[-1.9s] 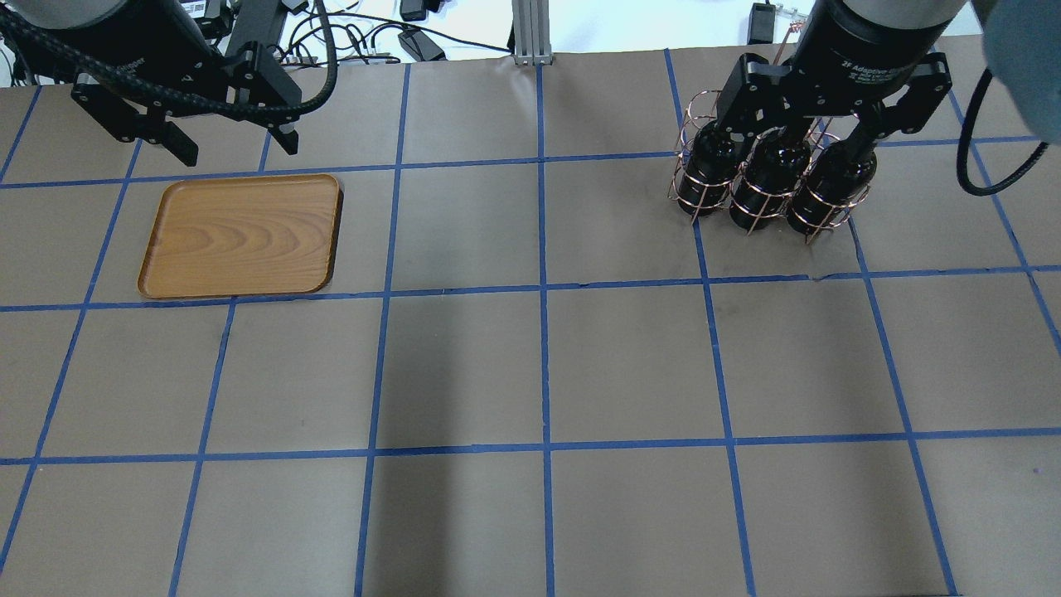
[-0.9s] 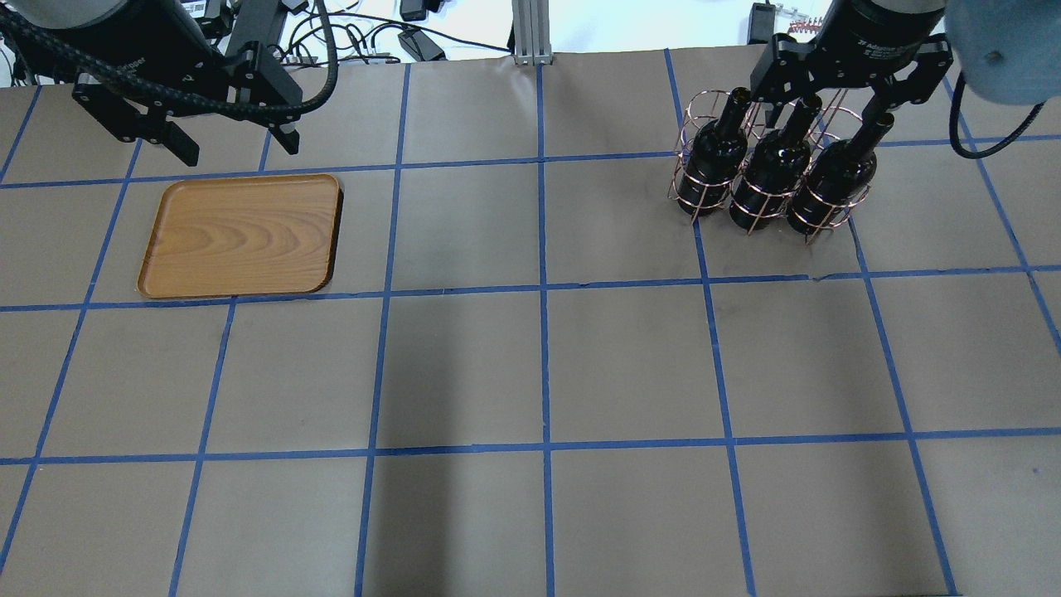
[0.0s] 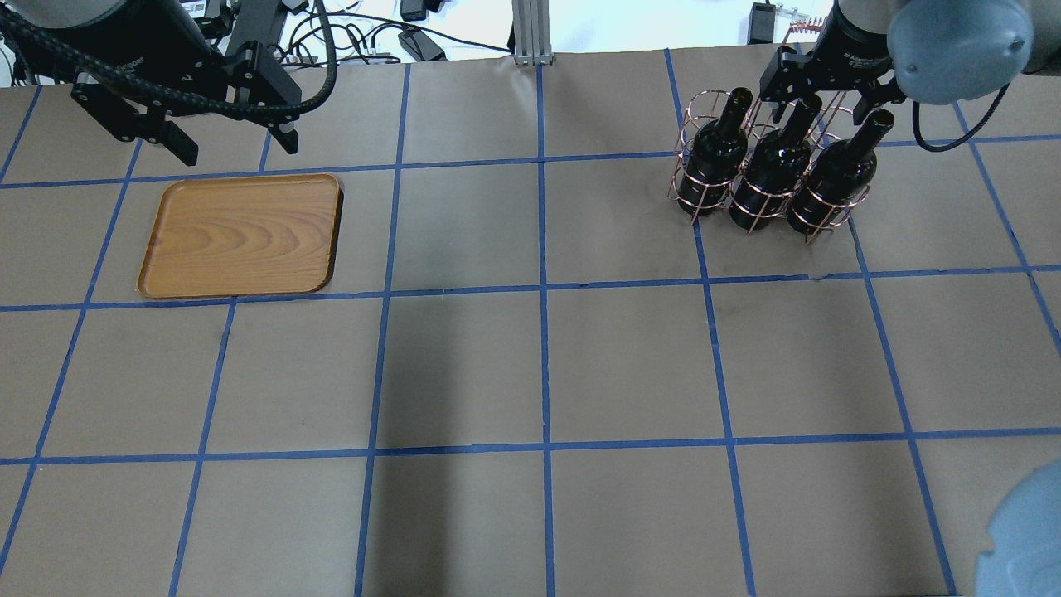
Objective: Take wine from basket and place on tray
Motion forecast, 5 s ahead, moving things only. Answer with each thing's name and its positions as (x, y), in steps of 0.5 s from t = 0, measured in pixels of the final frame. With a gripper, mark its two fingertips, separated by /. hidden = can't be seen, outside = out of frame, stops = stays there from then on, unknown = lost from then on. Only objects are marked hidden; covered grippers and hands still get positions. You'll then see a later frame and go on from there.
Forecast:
dark wine bottle: (774, 168) (774, 168) (774, 168) (774, 168) (788, 146) (792, 127) (659, 185) (582, 231) (536, 267) (509, 287) (509, 287)
robot's left gripper: (198, 157)/(290, 145) (199, 157)/(291, 145) (199, 157)/(291, 145) (199, 158)/(291, 146) (196, 178)/(290, 166) (195, 182)/(289, 170) (195, 182)/(288, 170) (193, 181)/(287, 169) (191, 181)/(285, 169) (191, 181)/(285, 169) (215, 187)/(306, 175)
robot's right gripper: (781, 113)/(856, 115) (774, 101)/(841, 105) (781, 110)/(824, 112) (790, 115)/(816, 117) (802, 102)/(829, 103) (821, 58)/(855, 59) (653, 131)/(686, 135) (520, 207)/(549, 209) (494, 248)/(520, 249) (484, 221)/(546, 224) (628, 139)/(714, 139)

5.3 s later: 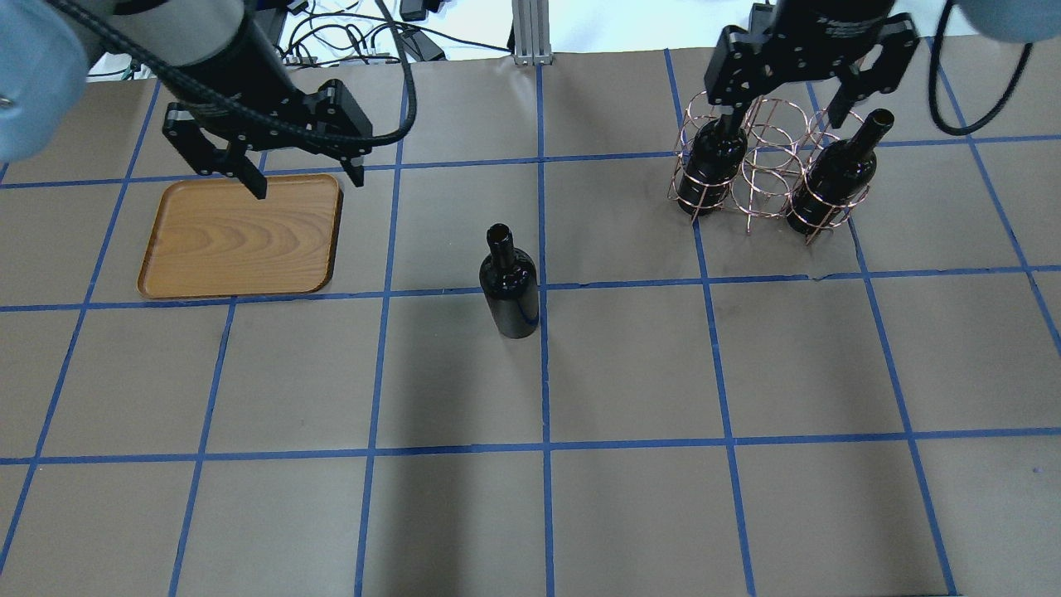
dark wine bottle: (509, 287) (509, 287) (509, 287) (509, 287) (509, 285) (473, 261) (370, 220) (236, 198) (207, 203) (192, 204) (196, 203)
robot's left gripper: (269, 191)/(358, 179) (408, 229)/(489, 217) (460, 251)/(537, 242) (469, 253)/(540, 248) (488, 255)/(519, 253) (468, 237)/(494, 235) (334, 183)/(359, 183) (168, 163)/(193, 163) (122, 176)/(147, 174) (128, 170)/(152, 168) (130, 169)/(154, 168)
robot's right gripper: (730, 128)/(825, 123) (770, 149)/(867, 144) (771, 152)/(867, 147) (774, 148)/(873, 143) (773, 141)/(871, 136) (773, 142)/(871, 137) (773, 143)/(872, 138) (764, 150)/(859, 146) stops

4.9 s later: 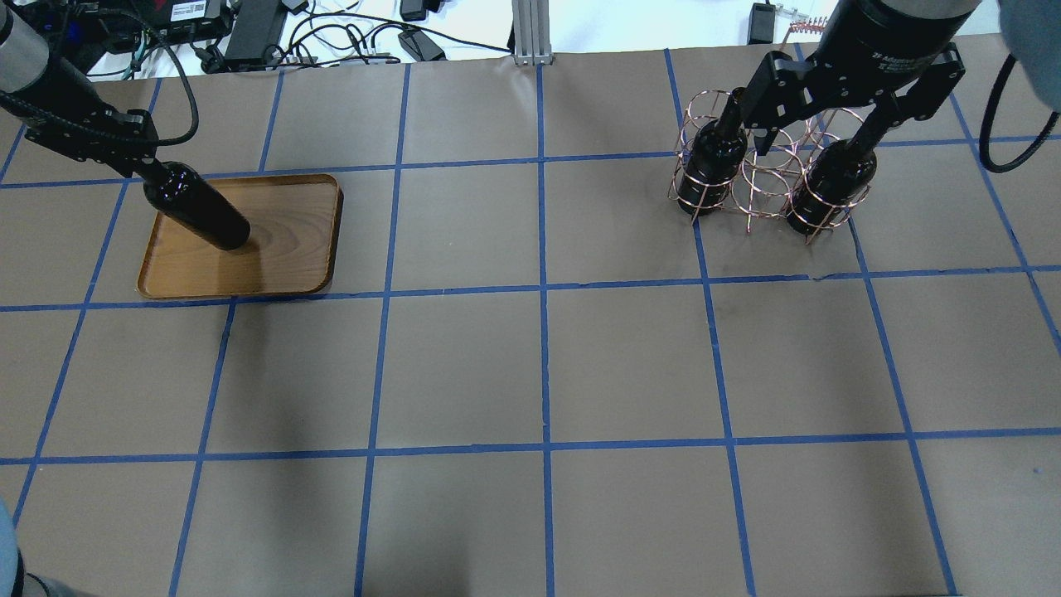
robot's left gripper: (130, 169)/(154, 168) (124, 169)/(164, 166) (97, 155)/(167, 151) (113, 164)/(199, 152) (252, 186)/(347, 174) (286, 191)/(381, 181) (284, 191)/(380, 180) (284, 193)/(380, 183) (279, 198)/(375, 188) (246, 212)/(346, 207) (239, 216)/(340, 212)

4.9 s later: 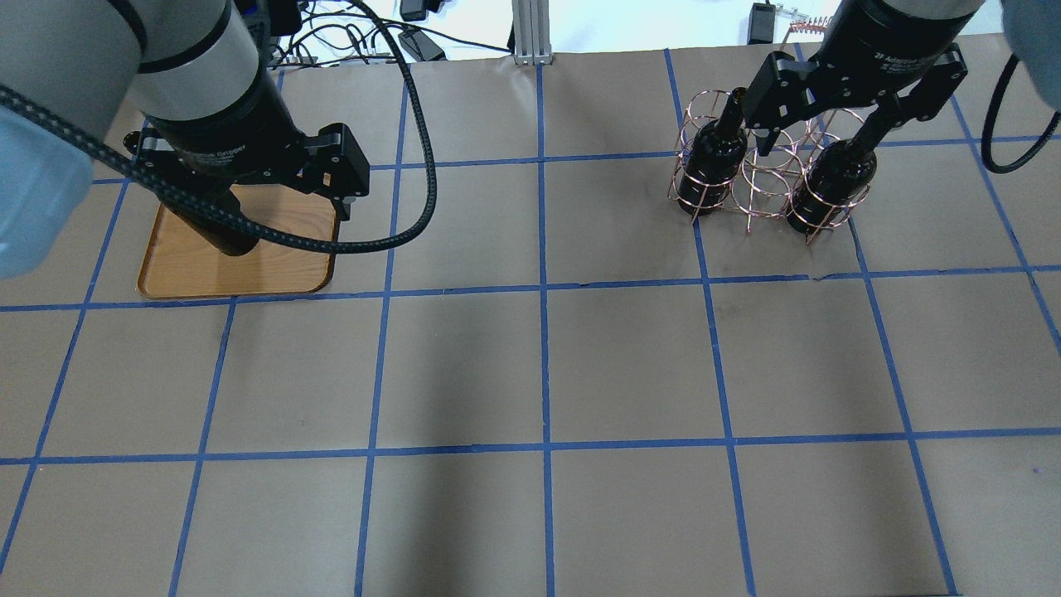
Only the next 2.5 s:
robot's left gripper: (241, 214)/(342, 210) (245, 220)/(347, 214) (234, 211)/(337, 204) (246, 217)/(347, 206) (269, 207)/(363, 191) (253, 202)/(348, 188)

